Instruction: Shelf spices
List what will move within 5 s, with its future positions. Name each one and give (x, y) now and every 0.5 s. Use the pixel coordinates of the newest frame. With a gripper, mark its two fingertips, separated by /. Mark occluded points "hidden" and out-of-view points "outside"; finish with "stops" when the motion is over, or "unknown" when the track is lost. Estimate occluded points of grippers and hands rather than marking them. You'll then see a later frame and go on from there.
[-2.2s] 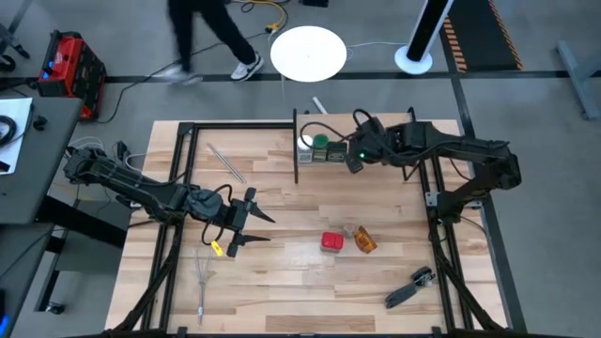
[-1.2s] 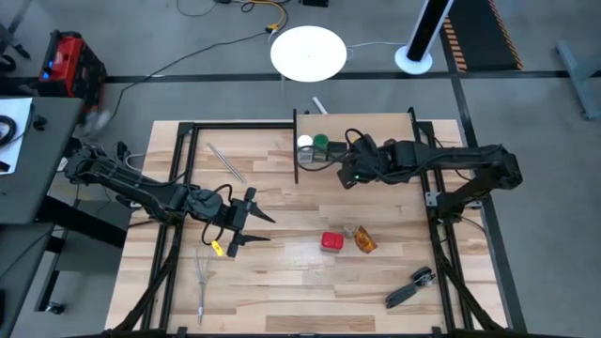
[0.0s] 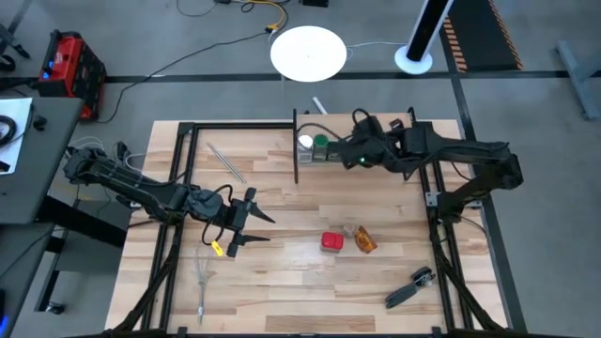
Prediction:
robot's right gripper: (359, 135)/(359, 135) (375, 131)/(375, 131) (370, 137)/(370, 137) (367, 143)/(367, 143) (368, 144)/(368, 144) (374, 160)/(374, 160) (379, 216)/(381, 213) (373, 234)/(383, 221) (364, 240)/(374, 228) (362, 241)/(372, 229) (363, 240)/(364, 239)

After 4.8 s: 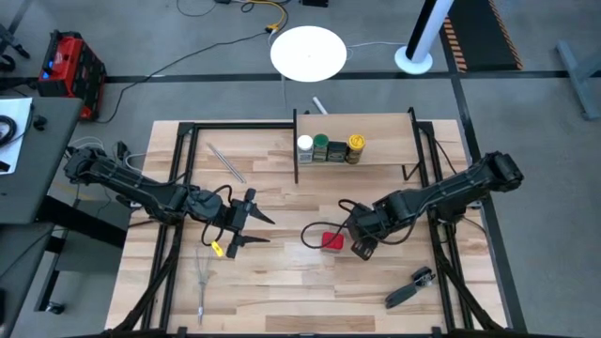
orange spice packet: hidden (368, 240) (369, 197) (371, 169) (374, 157) (374, 154) stops
robot's right gripper: (363, 241)/(367, 235) (371, 237)/(371, 237) (375, 193)/(375, 193) (378, 162)/(378, 162) (382, 151)/(382, 151) (382, 147)/(382, 147) (377, 148)/(377, 148) stops

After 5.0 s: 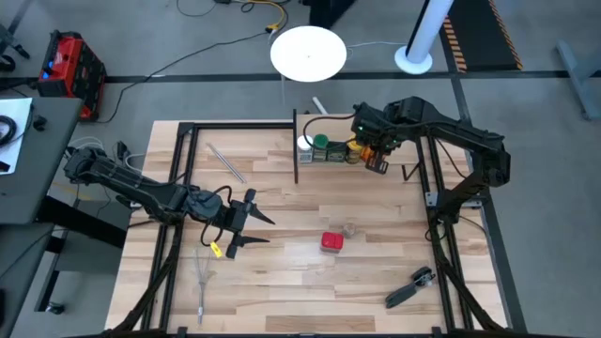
robot's left gripper: (275, 224)/(270, 241) (275, 224)/(270, 241) (275, 224)/(270, 241) (275, 224)/(270, 241) (275, 225)/(270, 241) (274, 225)/(269, 241) (274, 225)/(269, 241) (276, 242)/(269, 257) (302, 246)/(297, 261) (316, 236)/(313, 249) (324, 238)/(322, 252)
robot's right gripper: (376, 146)/(376, 146) (376, 148)/(377, 145) (375, 149)/(377, 144) (373, 149)/(377, 139) (368, 140)/(372, 129) (383, 184)/(386, 172) (384, 227)/(387, 217) (347, 254)/(349, 244) (348, 263)/(352, 253) (354, 260)/(358, 252) (350, 250)/(354, 245)

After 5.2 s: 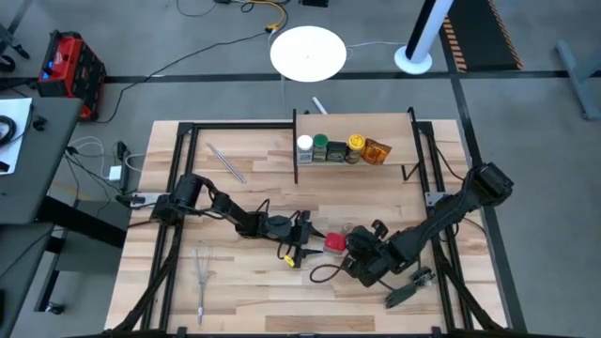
red-lidded spice container: (334, 244) (335, 241) (336, 242) (337, 244) (337, 244) hidden hidden hidden hidden hidden (368, 199)
robot's right gripper: (346, 246)/(350, 240) (344, 244)/(348, 238) (342, 246)/(345, 241) (364, 251)/(368, 246) (352, 244)/(356, 235) (342, 246)/(344, 227) (340, 252)/(343, 234) (338, 254)/(341, 236) (338, 253)/(340, 239) (351, 249)/(353, 234) (375, 205)/(377, 189)

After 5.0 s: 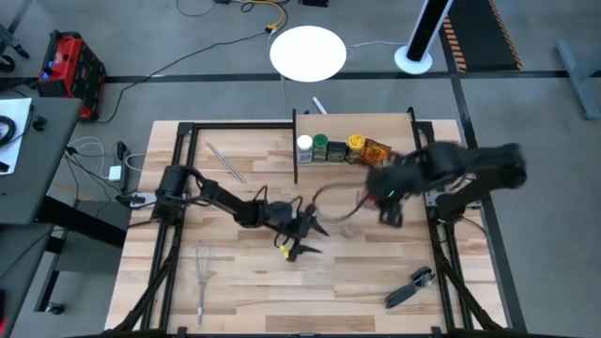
red-lidded spice container: (368, 199) (393, 174) (403, 157) (403, 153) stops
robot's left gripper: (329, 237)/(323, 252) (328, 201)/(325, 217) (326, 190)/(321, 207) (316, 180)/(311, 198) (302, 163)/(298, 182) stops
robot's right gripper: (375, 205)/(377, 189) (401, 178)/(402, 163) (410, 161)/(410, 147) (404, 161)/(404, 148) (403, 160)/(404, 148) (401, 156)/(402, 142) (402, 155)/(403, 140) (401, 149)/(404, 134) (409, 131)/(416, 119) (407, 127)/(407, 126) (398, 134)/(398, 134)

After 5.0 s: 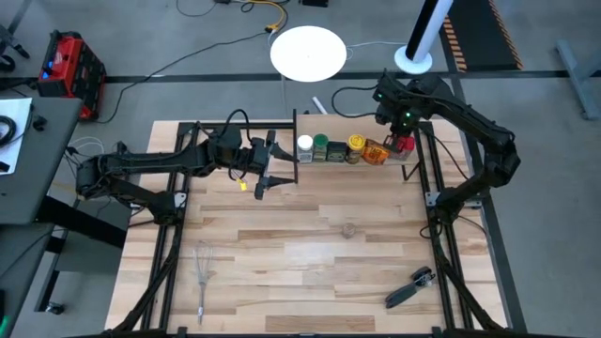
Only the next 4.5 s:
robot's left gripper: (299, 162)/(296, 180) (299, 162)/(296, 180) (299, 162)/(296, 180) (299, 164)/(296, 182) (299, 164)/(296, 182) (299, 164)/(296, 182) (299, 170)/(295, 188) (297, 201)/(289, 218) (302, 213)/(295, 231) (322, 212)/(317, 229)
robot's right gripper: (398, 134)/(398, 134) (396, 136)/(396, 136) (407, 123)/(407, 122) (420, 138)/(421, 138) (420, 149)/(420, 149) (412, 150)/(412, 150) (420, 148)/(420, 147) (422, 159)/(423, 159) (392, 198)/(392, 198) (372, 229)/(372, 229)

